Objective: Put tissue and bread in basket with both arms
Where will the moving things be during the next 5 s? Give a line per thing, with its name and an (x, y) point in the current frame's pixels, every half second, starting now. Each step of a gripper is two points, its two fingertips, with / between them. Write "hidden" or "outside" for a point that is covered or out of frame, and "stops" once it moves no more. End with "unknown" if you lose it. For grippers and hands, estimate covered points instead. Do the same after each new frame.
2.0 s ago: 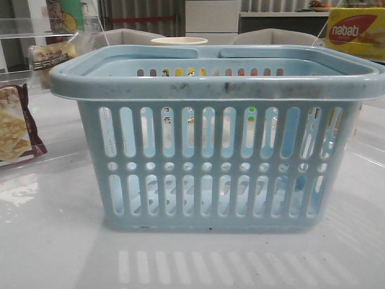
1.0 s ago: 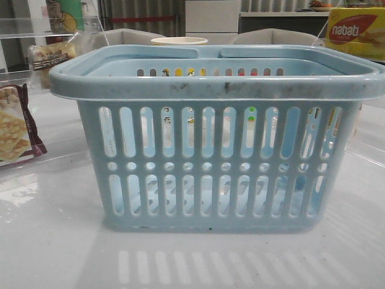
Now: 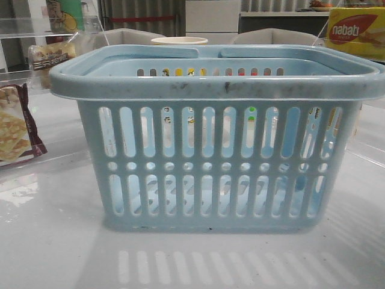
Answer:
black and white tissue pack: hidden hidden hidden hidden hidden hidden hidden (258, 38) (240, 155) (272, 173) (272, 173)
robot's right gripper: outside outside outside outside outside outside outside outside (232, 6)/(267, 8) outside outside

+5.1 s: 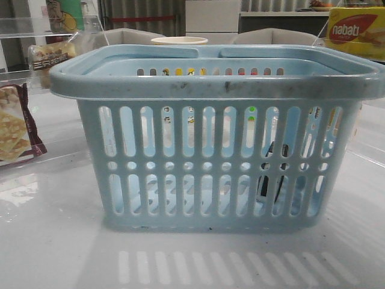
bread in clear wrapper: (55, 62) (55, 62) (55, 62) (55, 44) (93, 11) (156, 35) (179, 118) (193, 167) stops
robot's left gripper: outside outside/(34, 19) (34, 53)/(64, 61) (46, 61)/(56, 64) outside (153, 10)/(160, 10) (163, 22)/(187, 21) outside outside outside outside

